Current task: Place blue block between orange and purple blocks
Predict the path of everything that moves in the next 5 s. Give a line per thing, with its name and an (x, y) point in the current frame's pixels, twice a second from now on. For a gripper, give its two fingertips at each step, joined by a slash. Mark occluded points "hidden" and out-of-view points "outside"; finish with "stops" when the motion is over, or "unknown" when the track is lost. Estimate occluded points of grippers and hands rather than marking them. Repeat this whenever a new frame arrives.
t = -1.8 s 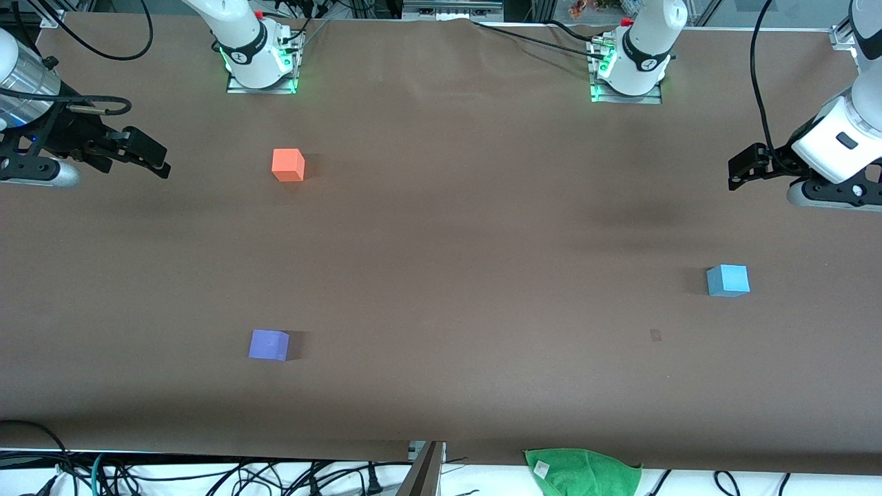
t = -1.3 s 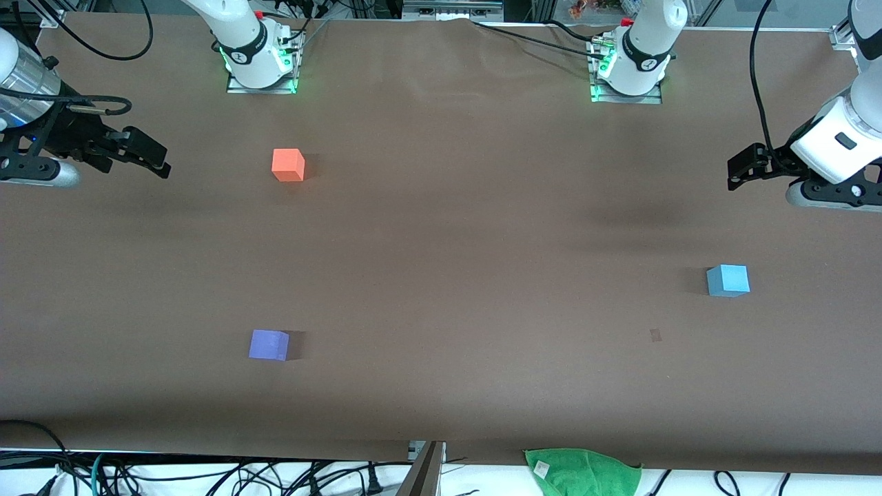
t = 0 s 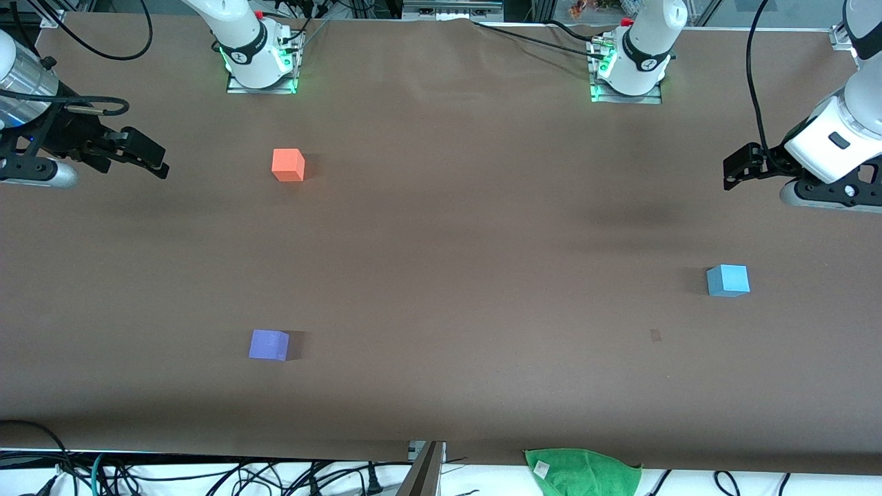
light blue block: (728, 280) (728, 280) (728, 280) (728, 280) (728, 280) (728, 280) (728, 280) (728, 280) (723, 277) (648, 257) hidden
robot's left gripper: (727, 185)/(783, 190) (722, 189)/(778, 194) (736, 201)/(788, 204) (740, 257)/(786, 256) (729, 279)/(770, 279) (712, 278)/(752, 281) (711, 278)/(750, 283) (711, 278)/(743, 281) (714, 281)/(738, 284) (643, 252)/(667, 260) (530, 239)/(553, 244)

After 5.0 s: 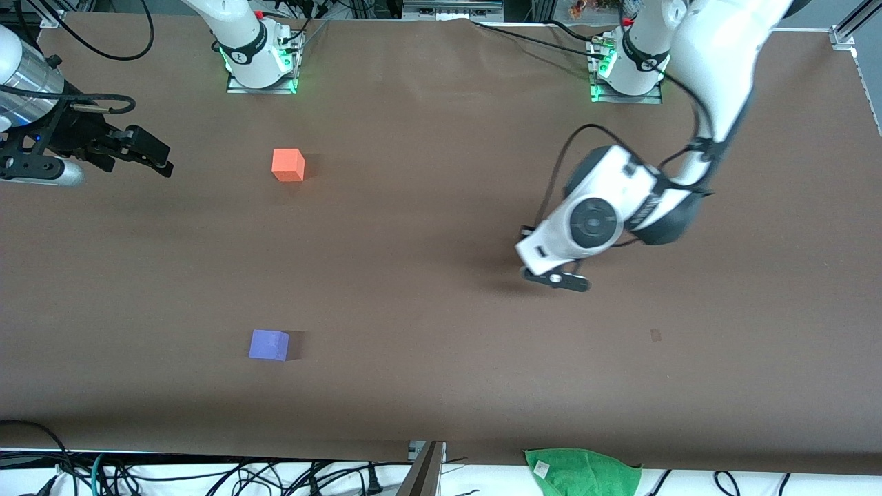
robot's left gripper: (538, 240)/(562, 245) (467, 238)/(489, 240) (459, 248)/(493, 249) (478, 226)/(518, 228) (578, 215)/(627, 220) (703, 210)/(756, 202) (706, 205)/(760, 199) (729, 208)/(785, 207) (723, 195)/(780, 194) (706, 194)/(760, 197) (689, 196)/(742, 200)
robot's right gripper: (114, 167)/(168, 172) (109, 174)/(162, 179) (112, 187)/(165, 192) (126, 193)/(179, 196) (147, 202)/(202, 204) (273, 226)/(321, 220) (400, 232)/(442, 233) (449, 253)/(485, 256) (455, 251)/(492, 253) (457, 245)/(493, 247) (457, 249)/(483, 251)

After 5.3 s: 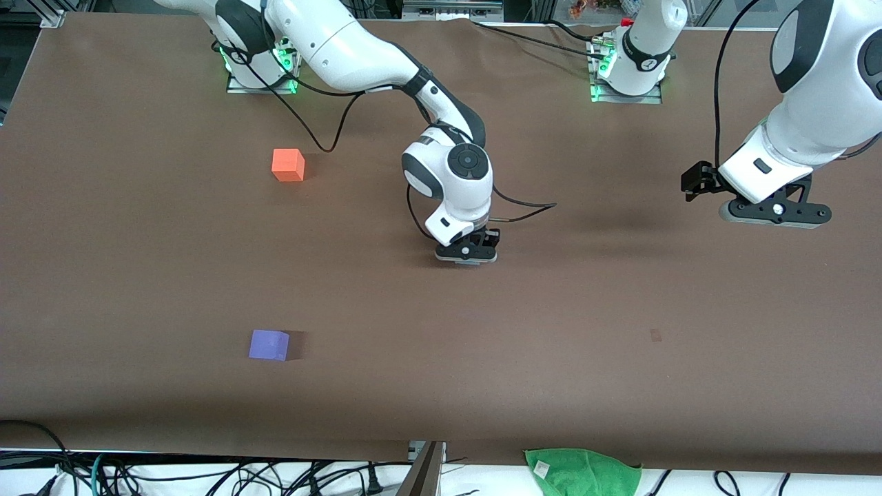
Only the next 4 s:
light blue block: (475, 245) (366, 266) (300, 256) (283, 247) stops
robot's right gripper: (456, 252)/(477, 254) (357, 279)/(380, 279) (269, 259)/(291, 259) (270, 251)/(293, 251) (255, 253)/(293, 255) (206, 222)/(254, 225) (133, 145)/(194, 149) (111, 150)/(165, 157) (99, 146)/(153, 151)

